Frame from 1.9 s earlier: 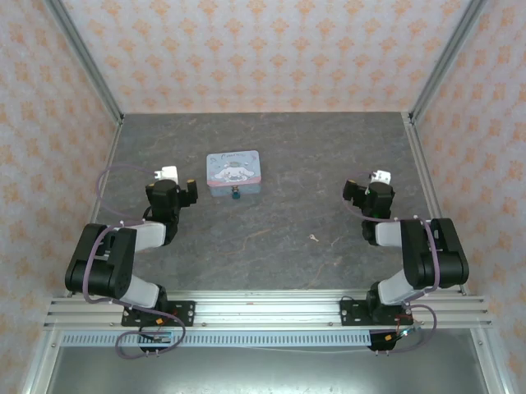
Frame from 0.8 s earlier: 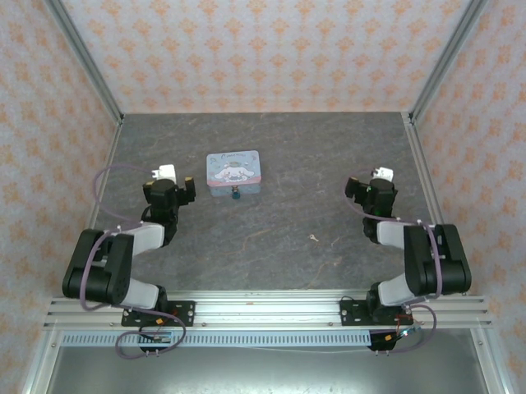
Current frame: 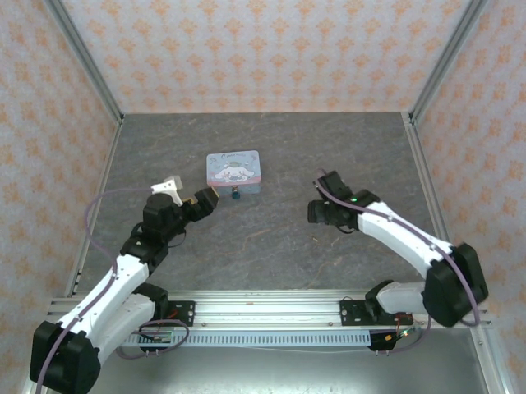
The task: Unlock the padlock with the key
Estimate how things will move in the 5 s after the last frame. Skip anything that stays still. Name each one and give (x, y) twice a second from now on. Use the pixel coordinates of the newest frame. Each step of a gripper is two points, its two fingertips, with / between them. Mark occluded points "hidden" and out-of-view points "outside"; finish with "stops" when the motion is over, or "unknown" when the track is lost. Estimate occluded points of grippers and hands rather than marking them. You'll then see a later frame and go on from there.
robot's left gripper: (192, 199)/(213, 190) (195, 208)/(215, 198) (195, 209)/(215, 199) (195, 208)/(215, 198) stops
robot's right gripper: (316, 213)/(337, 213) (302, 227)/(317, 224) (304, 233)/(315, 231) (305, 236)/(312, 234) (309, 235)/(309, 234) (315, 227)/(315, 227) (321, 230)/(333, 231) (317, 232)/(327, 234) (318, 232)/(325, 233) (324, 234)/(324, 234) (325, 229)/(325, 229)

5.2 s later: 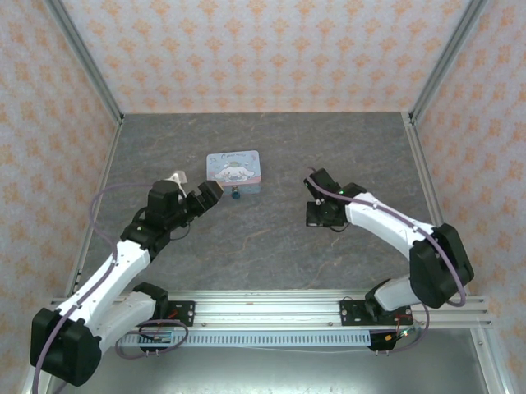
small silver key: hidden (289, 195) (274, 191) (270, 191) (268, 191) (266, 195) (265, 202) stops
robot's left gripper: (202, 202)/(220, 188) (230, 188)/(249, 194) (257, 188)/(270, 204) (264, 192)/(272, 204) (268, 193)/(272, 199) (269, 196)/(270, 197) (263, 207)/(263, 207) (259, 211)/(259, 211) stops
robot's right gripper: (318, 219)/(318, 219) (291, 185)/(291, 185) (274, 188)/(274, 188) (271, 186)/(271, 186) (269, 187)/(270, 187) (271, 187)/(273, 187) (287, 206)/(296, 192) (277, 225)/(278, 205) (269, 219)/(269, 207) (266, 218)/(266, 210) (264, 214)/(264, 208)

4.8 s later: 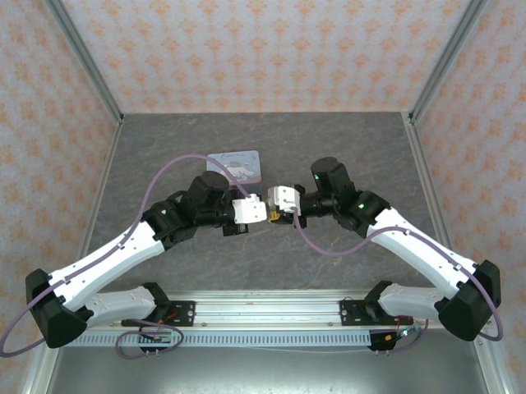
small silver key: (267, 204) (266, 204) (266, 204) (271, 184) (273, 166) (264, 163) (256, 165) (253, 167) (252, 172) (257, 181) (258, 185)
robot's left gripper: (261, 211)/(261, 211) (260, 212)/(260, 212) (258, 205)/(260, 218) (231, 184)/(249, 203) (232, 169)/(244, 162) (247, 165)/(250, 155) (250, 164)/(252, 158) (250, 162)/(251, 160) (247, 165)/(247, 165) (255, 172)/(255, 172) (257, 178)/(257, 178)
robot's right gripper: (265, 214)/(265, 208) (262, 211)/(262, 210) (264, 208)/(264, 208) (275, 185)/(275, 185) (283, 163)/(283, 163) (270, 165)/(270, 165) (263, 164)/(263, 164) (259, 167)/(259, 167) (274, 173)/(280, 170) (275, 186)/(282, 181) (258, 191)/(262, 186)

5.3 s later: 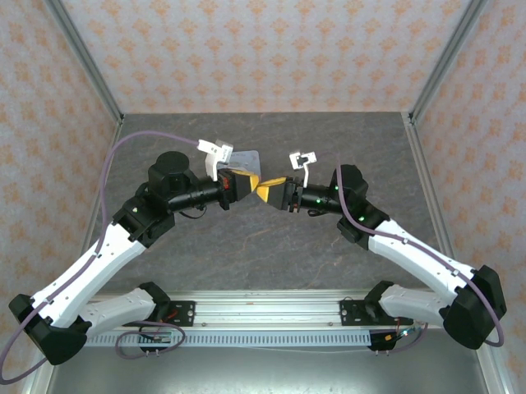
small silver key: (258, 186) (258, 188) (258, 188) (258, 187) (257, 186) (256, 182) (249, 178) (239, 163) (241, 168) (251, 179) (263, 191)
blue and pink cartoon tin box: (233, 173) (233, 173) (233, 173) (233, 173) (233, 173) (233, 173) (233, 173) (233, 173) (235, 174) (246, 182) (259, 191)
small teal padlock: hidden hidden hidden hidden hidden (236, 194) (236, 194) (236, 194) (236, 195) (244, 203) (255, 213)
robot's left gripper: (257, 178)/(257, 178) (259, 179)/(259, 179) (259, 179)/(259, 179) (258, 178)/(258, 178) (257, 177)/(260, 179) (222, 169)/(238, 170) (210, 201)/(225, 194) (213, 202)/(228, 195) (212, 201)/(228, 195) (218, 204)/(232, 200) (236, 213)/(250, 213)
robot's right gripper: (259, 190)/(261, 187) (259, 188)/(260, 186) (259, 188)/(260, 186) (259, 189)/(260, 187) (260, 189)/(260, 188) (260, 188)/(260, 188) (253, 182)/(253, 182) (241, 168)/(241, 168) (243, 174)/(243, 174) (253, 184)/(253, 184) (266, 196)/(266, 196)

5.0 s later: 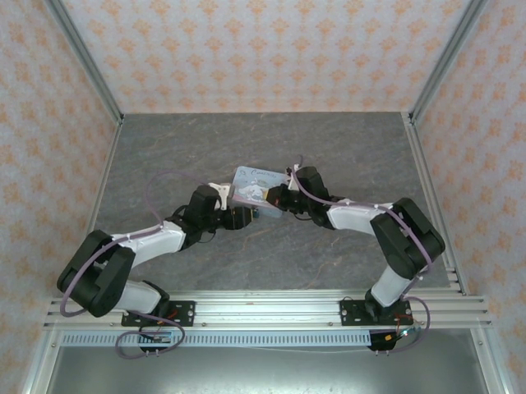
small silver key: (263, 191) (265, 188) (288, 186) (293, 187) (293, 189) (294, 190) (288, 212) (282, 222) (278, 222) (276, 216) (275, 215)
small teal padlock: (255, 213) (256, 213) (255, 213) (256, 211) (257, 208) (258, 205) (263, 207) hidden hidden hidden hidden
robot's left gripper: (236, 213)/(250, 213) (242, 215)/(255, 217) (243, 217)/(258, 220) (247, 213)/(260, 215) (252, 209)/(262, 211) (257, 208)/(262, 209) (265, 210)/(269, 211) (269, 208)/(273, 207) stops
robot's right gripper: (266, 196)/(266, 196) (269, 192)/(269, 192) (291, 189)/(291, 189) (296, 191)/(296, 191) (298, 193)/(298, 193) (298, 195)/(298, 195) (292, 217)/(292, 217) (285, 226)/(286, 226) (282, 225)/(282, 225) (280, 220)/(280, 220) (279, 219)/(279, 219)

